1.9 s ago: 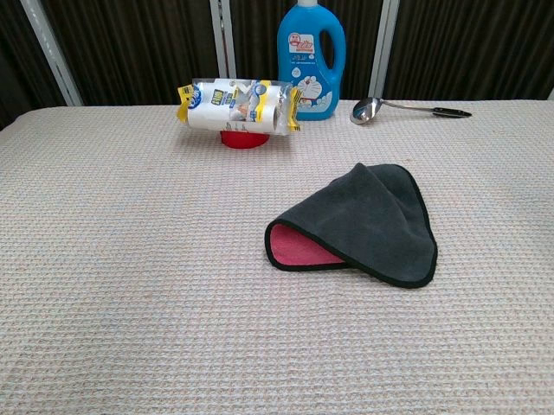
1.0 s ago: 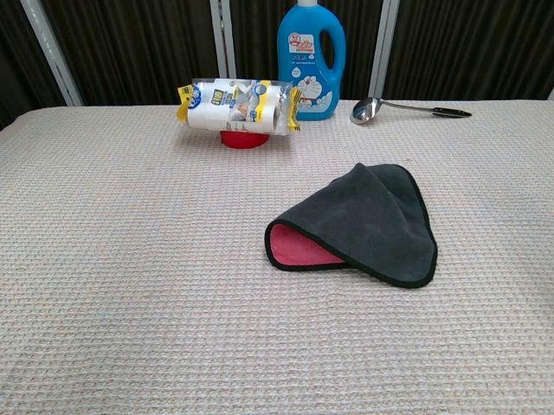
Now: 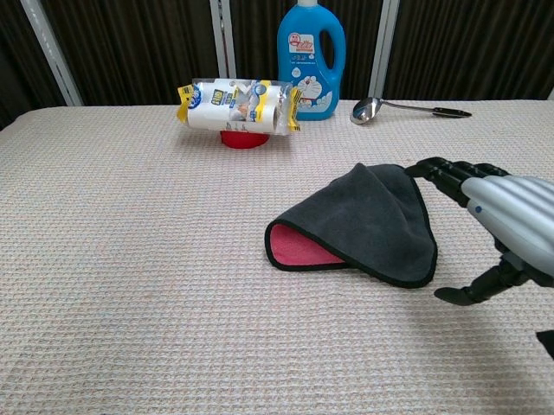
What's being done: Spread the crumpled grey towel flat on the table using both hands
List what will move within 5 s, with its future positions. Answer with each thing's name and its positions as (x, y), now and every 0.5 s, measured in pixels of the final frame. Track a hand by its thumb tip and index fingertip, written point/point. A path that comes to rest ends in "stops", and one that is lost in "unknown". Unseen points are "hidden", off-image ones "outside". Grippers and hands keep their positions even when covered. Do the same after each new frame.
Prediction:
grey and pink towel: (361, 227) (361, 227) (361, 227) (361, 225) (359, 220) (360, 221) (359, 220) (359, 219) (358, 218) (355, 215) (355, 206)
right robot hand: (436, 293)/(407, 171) (416, 297)/(393, 185) (401, 297)/(383, 193) (396, 286)/(386, 189) (408, 253)/(396, 177) (407, 259)/(395, 186) (409, 242)/(398, 187) (410, 232)/(402, 205) (411, 220)/(405, 210) (415, 193)/(408, 183) (424, 122)/(414, 113)

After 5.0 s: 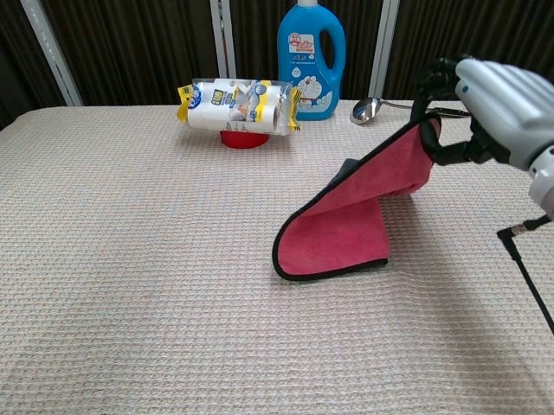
grey and pink towel: (355, 207) (363, 182) (357, 158) (349, 142) (338, 127) (336, 122) (337, 122) (339, 122) (336, 121) (339, 121) (330, 125)
left robot hand: outside outside outside (24, 225)/(50, 118) (57, 227)/(87, 118) (139, 220)/(171, 105) (200, 215)/(259, 97) (216, 227)/(302, 118) (214, 232)/(305, 134) (254, 242)/(362, 130) (215, 236)/(308, 142)
right robot hand: (425, 125)/(415, 117) (406, 74)/(397, 66) (371, 35)/(365, 27) (334, 12)/(328, 7) (320, 6)/(314, 1) (320, 7)/(314, 0) (321, 7)/(315, 0) (322, 7)/(316, 0) (322, 4)/(316, 0) (320, 4)/(314, 0) (325, 3)/(319, 0)

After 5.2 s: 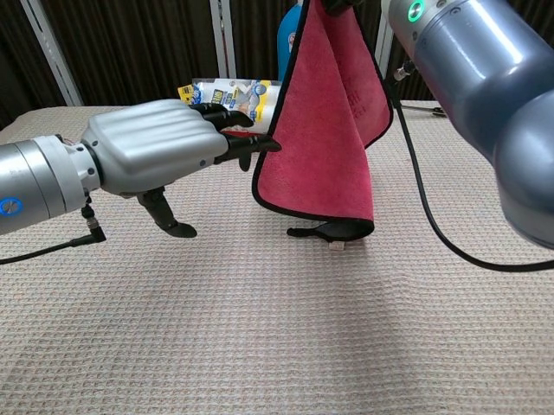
grey and pink towel: (325, 126) (325, 128) (324, 128) (324, 128) (323, 128) (322, 127) (320, 127) (317, 128) (307, 120) (297, 102) (293, 88)
left robot hand: (194, 233)/(280, 148) (205, 212)/(275, 119) (229, 205)/(261, 116) (247, 199)/(251, 137) (260, 200)/(259, 156) (272, 205)/(270, 172) (283, 203)/(279, 182) (276, 193)/(271, 177) (244, 152)/(240, 136) (217, 92)/(214, 77) (209, 47)/(208, 35)
right robot hand: (327, 3)/(321, 0) (327, 6)/(321, 0) (329, 7)/(323, 0) (329, 7)/(323, 0) (325, 7)/(319, 0) (318, 6)/(313, 0) (314, 5)/(309, 0) (320, 6)/(314, 0) (339, 6)/(333, 0) (354, 5)/(349, 0) outside

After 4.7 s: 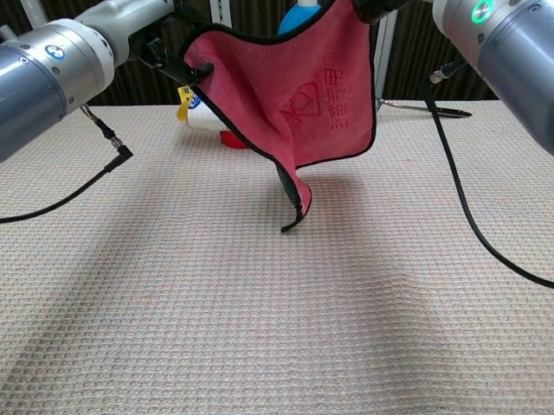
grey and pink towel: (293, 93) (294, 85) (295, 74) (306, 71) (323, 91) (336, 118) (346, 143) (358, 172) (364, 193) (365, 210) (363, 227)
left robot hand: (210, 67)/(208, 52) (209, 33)/(208, 23) (208, 5)/(208, 0) outside (261, 33)/(261, 22) (269, 102)/(272, 79) (252, 155)/(255, 129) (247, 188)/(251, 161) (250, 224)/(255, 195) (248, 251)/(255, 220) (247, 278)/(254, 247)
right robot hand: (358, 4)/(353, 0) outside outside outside outside (433, 37)/(424, 28) (479, 70)/(470, 61) (509, 99)/(498, 91) (520, 122)/(509, 114) (524, 146)/(512, 138) (525, 175)/(513, 168)

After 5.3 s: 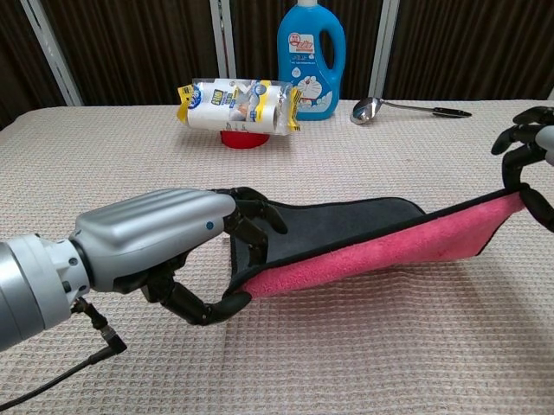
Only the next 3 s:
grey and pink towel: (360, 238) (356, 256) (354, 271) (358, 290) (364, 312) stops
left robot hand: (249, 297)/(257, 266) (254, 332)/(263, 302) (251, 356)/(266, 325) (243, 370)/(277, 319) (234, 379)/(296, 293) (158, 312)/(221, 200) (0, 238)/(38, 122)
right robot hand: (525, 193)/(512, 187) (523, 224)/(509, 218) (519, 242)/(506, 237) (522, 251)/(490, 224) (526, 252)/(465, 190) (552, 221)/(506, 146) outside

